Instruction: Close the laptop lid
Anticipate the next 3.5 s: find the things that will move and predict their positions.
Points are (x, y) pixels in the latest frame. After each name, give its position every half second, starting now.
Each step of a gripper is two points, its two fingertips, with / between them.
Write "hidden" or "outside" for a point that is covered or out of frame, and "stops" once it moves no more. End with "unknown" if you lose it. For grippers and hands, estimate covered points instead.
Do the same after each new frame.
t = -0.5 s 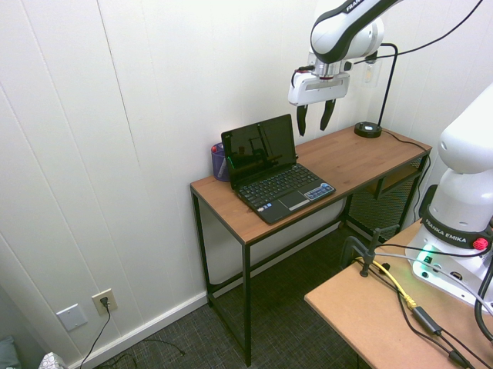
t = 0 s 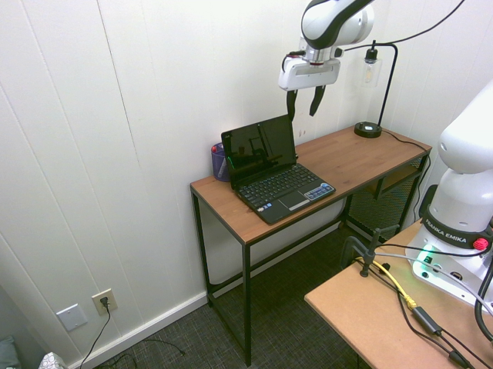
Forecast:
black laptop: (273, 169) (273, 169) (273, 169) (273, 169) (273, 169) (275, 170) (277, 172) (284, 187)
gripper: (312, 114)/(293, 118) (277, 101)/(257, 105) (259, 111)/(240, 115) (255, 120)/(240, 123) (254, 126)/(247, 128) (257, 134)/(256, 134) (271, 142)/(271, 142) (291, 164)/(291, 164)

